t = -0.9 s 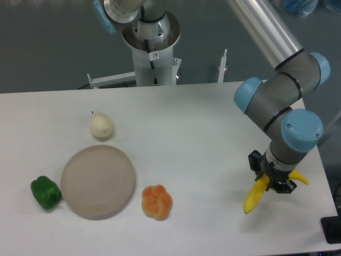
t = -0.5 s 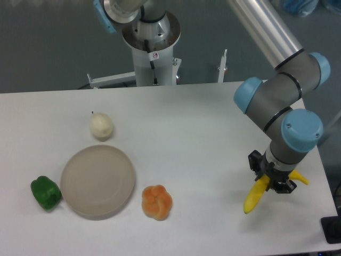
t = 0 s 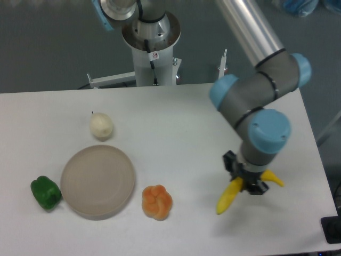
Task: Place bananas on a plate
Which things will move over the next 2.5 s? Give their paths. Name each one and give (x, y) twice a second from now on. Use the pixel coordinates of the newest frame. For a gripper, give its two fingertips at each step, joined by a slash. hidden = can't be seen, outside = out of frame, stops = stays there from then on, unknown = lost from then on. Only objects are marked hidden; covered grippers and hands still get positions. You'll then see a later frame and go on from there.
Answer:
yellow banana: (247, 186) (168, 176) (117, 171) (103, 175) (102, 180) (102, 180)
gripper: (244, 187)/(242, 185) (161, 176)/(160, 175) (110, 169)/(109, 168) (100, 177)/(97, 174) (104, 188)/(86, 167) (175, 191)/(150, 175)

